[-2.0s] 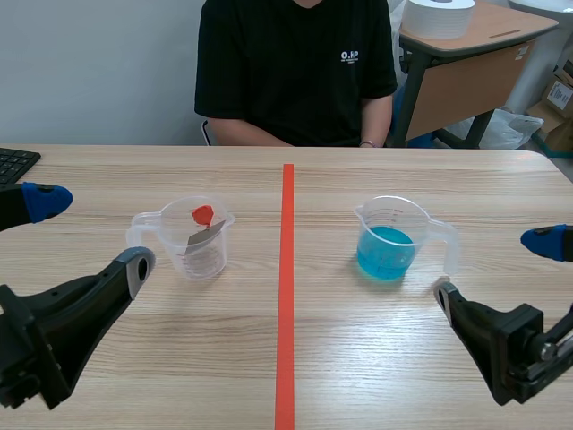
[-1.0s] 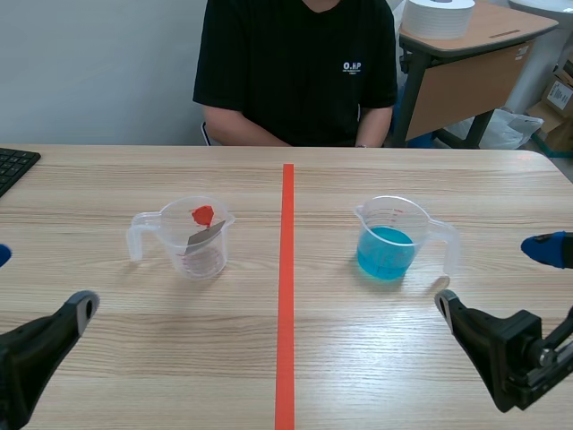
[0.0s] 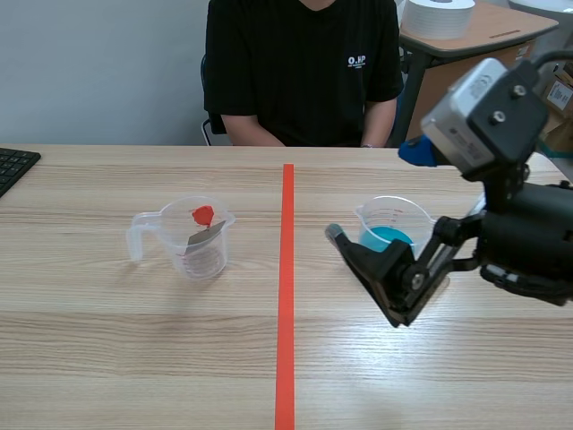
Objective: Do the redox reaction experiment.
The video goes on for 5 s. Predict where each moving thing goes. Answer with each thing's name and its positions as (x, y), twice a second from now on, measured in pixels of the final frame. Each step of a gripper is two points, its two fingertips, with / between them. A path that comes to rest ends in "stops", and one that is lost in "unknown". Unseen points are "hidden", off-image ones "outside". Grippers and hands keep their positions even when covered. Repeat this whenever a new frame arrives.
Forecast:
metal plate with red tab: (203, 244) (203, 244) (203, 244) (203, 244) (203, 239) (203, 223) (198, 175) (250, 118) (318, 107) (387, 126) (430, 138)
robot's right gripper: (331, 225)/(399, 153) (239, 244)/(292, 161) (196, 255)/(235, 172) (191, 235)/(216, 179) (200, 204)/(208, 188) (202, 184)/(204, 181) (186, 108)/(188, 106) (233, 14)/(235, 11) (373, 11)/(375, 8) (459, 42)/(461, 39) (459, 47)/(461, 45)

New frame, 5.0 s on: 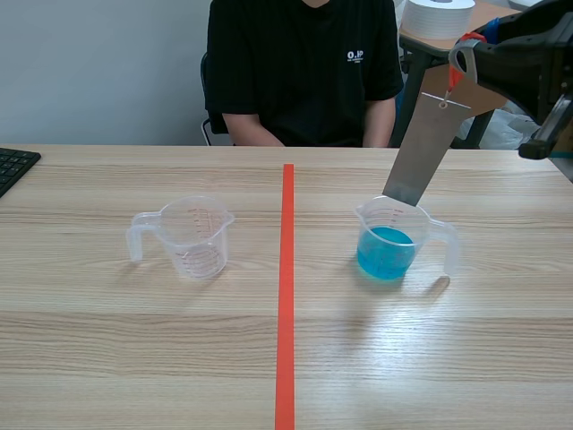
robot's left gripper: outside outside (88, 247)/(88, 247) (259, 208)/(259, 208) (296, 193)/(296, 193) (358, 184)/(358, 184) (358, 189)/(358, 189) (372, 182)/(372, 182) (371, 182)/(371, 182) (371, 182)/(371, 182) (299, 186)/(299, 186)

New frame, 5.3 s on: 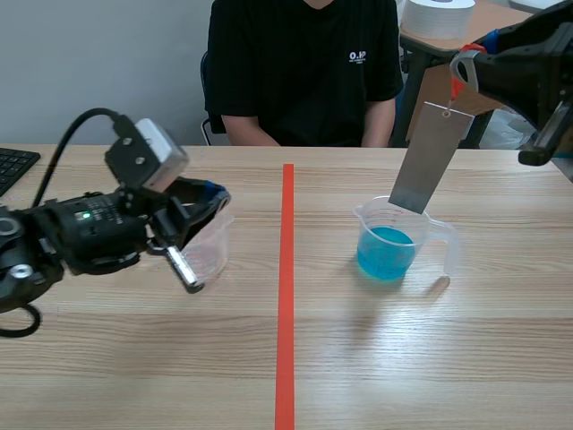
metal plate with red tab: (433, 149) (419, 173) (404, 198) (399, 206) (397, 209) (395, 213) (401, 191) (411, 165) (435, 127) (436, 119) (437, 115)
robot's left gripper: (227, 194)/(227, 194) (43, 335)/(43, 335) outside outside outside outside outside outside outside outside outside
robot's right gripper: (460, 57)/(462, 55) (456, 70)/(458, 68) (424, 124)/(426, 122) (407, 148)/(408, 147) (407, 148)/(408, 147) (407, 148)/(408, 147) (408, 149)/(409, 147) (431, 92)/(432, 91) (472, 15)/(473, 13) (477, 2)/outside (477, 2)/outside

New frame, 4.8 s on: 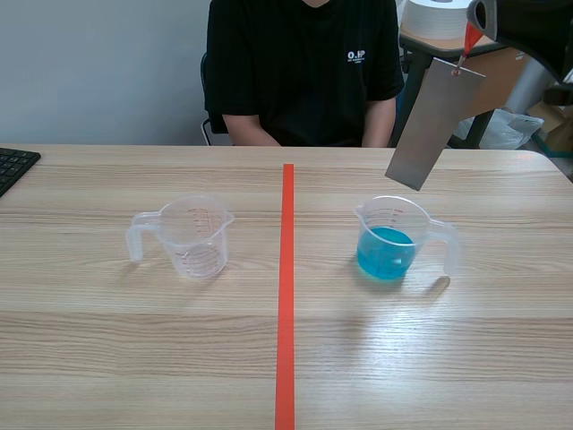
robot's left gripper: outside (50, 217)/(50, 217) (225, 174)/(225, 174) (307, 156)/(307, 156) (350, 155)/(350, 155) (354, 169)/(354, 169) (362, 171)/(362, 171) (366, 172)/(366, 172) (366, 172)/(366, 172) (340, 171)/(340, 171) (200, 210)/(200, 210)

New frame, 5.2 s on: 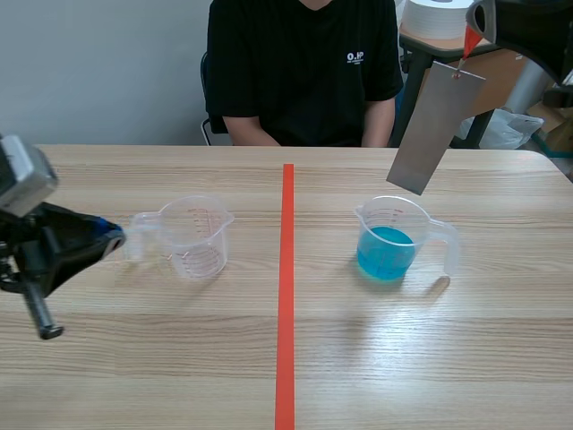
metal plate with red tab: (437, 118) (437, 119) (437, 122) (432, 143) (414, 187) (396, 213) (396, 211) (396, 211) (395, 211) (396, 202) (405, 162)
robot's left gripper: (121, 233)/(121, 233) outside outside outside outside stops
robot's right gripper: (476, 5)/(478, 3) (476, 8)/(478, 6) (476, 8)/(478, 6) (452, 50)/(454, 49) (432, 118)/(434, 117) (410, 146)/(411, 144) (410, 145)/(411, 144) (410, 145)/(411, 144) (410, 145)/(411, 144) (410, 143)/(412, 142) (432, 84)/(434, 83)

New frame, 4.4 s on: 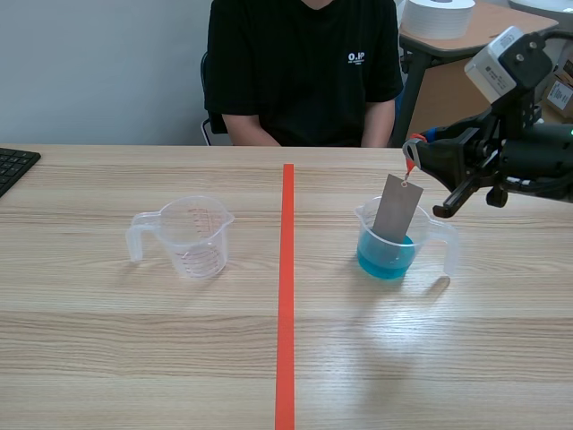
metal plate with red tab: (395, 211) (403, 170) (411, 129) (432, 110) stops
robot's left gripper: outside outside outside outside (14, 280)/(14, 280) (148, 193)/(148, 193) (275, 167)/(275, 167) (324, 169)/(324, 169) (369, 170)/(369, 170) (373, 167)/(373, 167) (374, 165)/(374, 165)
robot's right gripper: (409, 144)/(411, 143) (429, 98)/(431, 97) (440, 25)/(442, 23) outside outside stops

